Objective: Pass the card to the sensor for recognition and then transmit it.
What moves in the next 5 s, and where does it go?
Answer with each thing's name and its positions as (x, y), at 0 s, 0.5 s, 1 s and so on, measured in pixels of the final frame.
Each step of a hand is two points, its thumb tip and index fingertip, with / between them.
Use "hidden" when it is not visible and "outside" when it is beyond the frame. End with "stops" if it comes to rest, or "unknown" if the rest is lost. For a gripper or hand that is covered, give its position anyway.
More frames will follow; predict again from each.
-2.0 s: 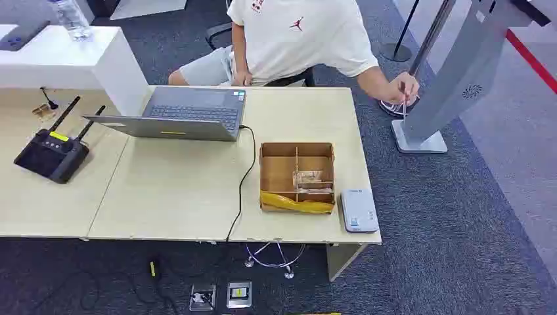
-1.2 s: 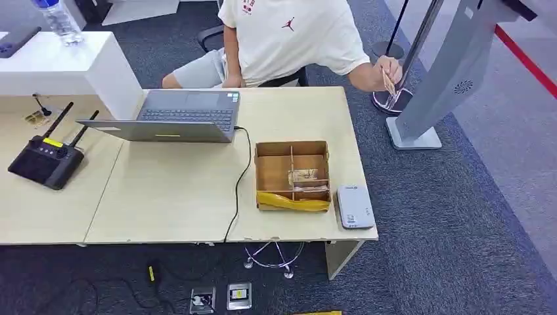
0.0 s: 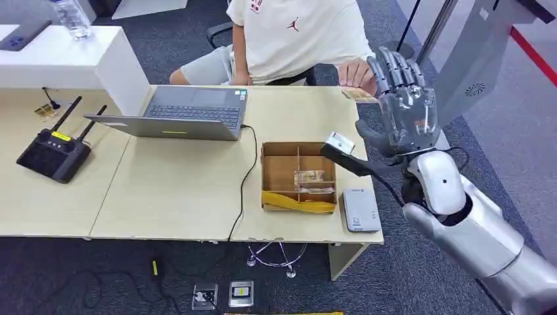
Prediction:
gold patterned card: (359, 96) (330, 132) (321, 132) (320, 127) hidden hidden (385, 171) (380, 185) (375, 200) (371, 214) (369, 216)
right robot hand: (359, 123)/(370, 57) (328, 141)/(325, 82) (322, 135)/(318, 100) (328, 128)/(326, 120) (340, 136)/(338, 132) (363, 148)/(360, 145) (392, 164)/(389, 160) (386, 180)/(383, 176) (381, 195)/(377, 193) (376, 211)/(372, 209) (374, 211)/(370, 209)
human hand on the right: (348, 86)/(343, 85) (321, 121)/(315, 124) (313, 125)/(307, 127) (314, 116)/(308, 119) (318, 112)/(314, 115) (320, 111)/(316, 116) (319, 114)/(315, 120) stops

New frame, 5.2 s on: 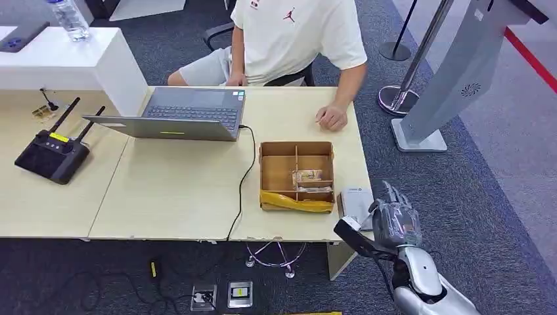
gold patterned card: (368, 217) (380, 171) (392, 126) (350, 102) (296, 101) (291, 112) stops
right robot hand: (373, 211)/(370, 209) (384, 168)/(383, 163) (394, 124)/(397, 117) (373, 106)/(376, 82) (346, 117)/(360, 66) (361, 144)/(378, 91) (399, 186)/(415, 131) (406, 212)/(417, 157) (368, 218)/(377, 167) (335, 210)/(343, 162) (317, 205)/(322, 158)
human hand on the right: (319, 116)/(316, 122) (352, 117)/(355, 119) (384, 117)/(394, 117) (353, 99)/(358, 95) (304, 97)/(301, 102) (298, 112)/(297, 120) (301, 119)/(301, 126) stops

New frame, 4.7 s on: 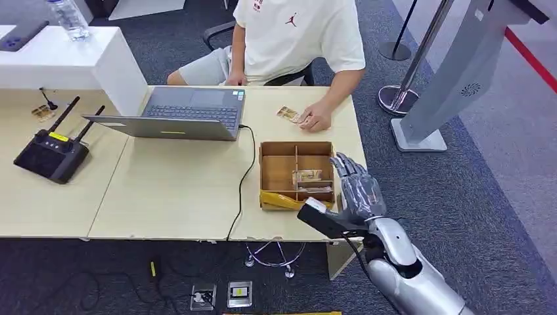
right robot hand: (326, 206)/(331, 158) (312, 205)/(317, 158) (299, 203)/(302, 157) (293, 203)/(297, 158) (301, 205)/(306, 160) (313, 202)/(322, 156) (329, 192)/(334, 166) (341, 185)/(341, 178) (334, 199)/(340, 161) (323, 203)/(332, 157) (319, 199)/(327, 154)
left robot hand: outside outside (184, 294)/(172, 287) (182, 292)/(170, 285) (178, 289)/(165, 283) stops

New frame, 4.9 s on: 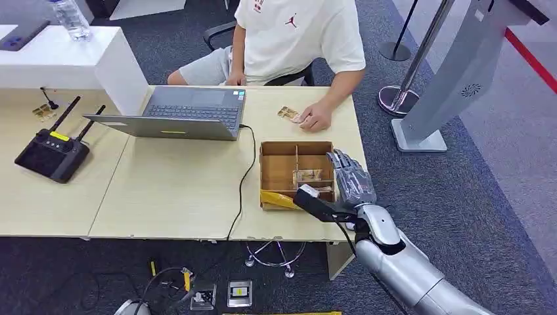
right robot hand: (319, 199)/(327, 154) (319, 200)/(328, 155) (312, 188)/(308, 183) (309, 188)/(305, 183) (307, 189)/(302, 184) (307, 183)/(303, 178) (317, 148)/(314, 143) (319, 105)/(315, 100) (300, 94)/(296, 88) (284, 105)/(282, 93) (296, 131)/(298, 95)
left robot hand: (175, 288)/(163, 282) (174, 290)/(162, 284) (175, 290)/(163, 284) (176, 290)/(164, 284) (177, 289)/(165, 283) (178, 289)/(166, 282) (180, 286)/(168, 279) (184, 281)/(172, 275) (188, 274)/(176, 267) (189, 274)/(178, 267) (182, 288)/(171, 282)
human hand on the right: (299, 120)/(300, 127) (300, 119)/(300, 127) (301, 119)/(300, 127) (301, 119)/(300, 127) (300, 120)/(300, 127) (300, 120)/(300, 127) (304, 114)/(305, 121) (316, 91)/(320, 99) (306, 92)/(310, 100) (297, 95)/(301, 104) (309, 94)/(312, 104)

